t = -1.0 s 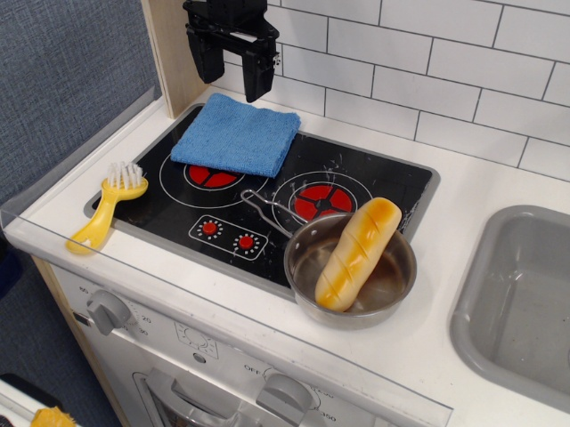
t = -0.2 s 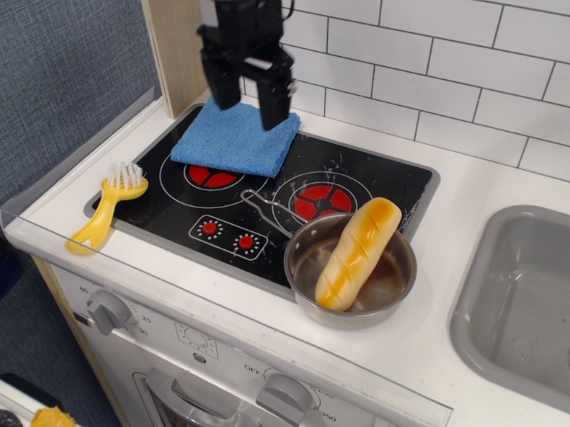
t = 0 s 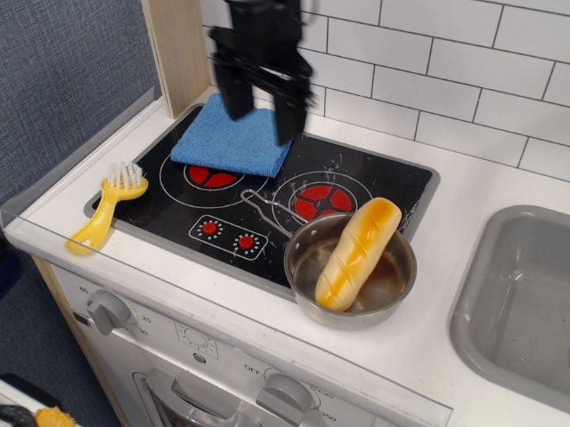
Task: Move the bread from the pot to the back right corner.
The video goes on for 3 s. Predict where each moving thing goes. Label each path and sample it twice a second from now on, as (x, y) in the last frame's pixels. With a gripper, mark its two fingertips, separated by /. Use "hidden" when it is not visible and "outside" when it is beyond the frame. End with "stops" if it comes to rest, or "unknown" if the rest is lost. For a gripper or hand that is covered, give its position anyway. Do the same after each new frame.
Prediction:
toy bread loaf: (358, 254) (358, 254) (358, 254) (367, 242) (387, 157) (380, 156) (381, 158)
black robot gripper: (238, 119)/(286, 144) (276, 205)/(328, 243) (310, 267)/(362, 310) (323, 259)/(361, 289) (342, 181)/(383, 204) (343, 175)/(381, 194) (342, 174)/(393, 197)

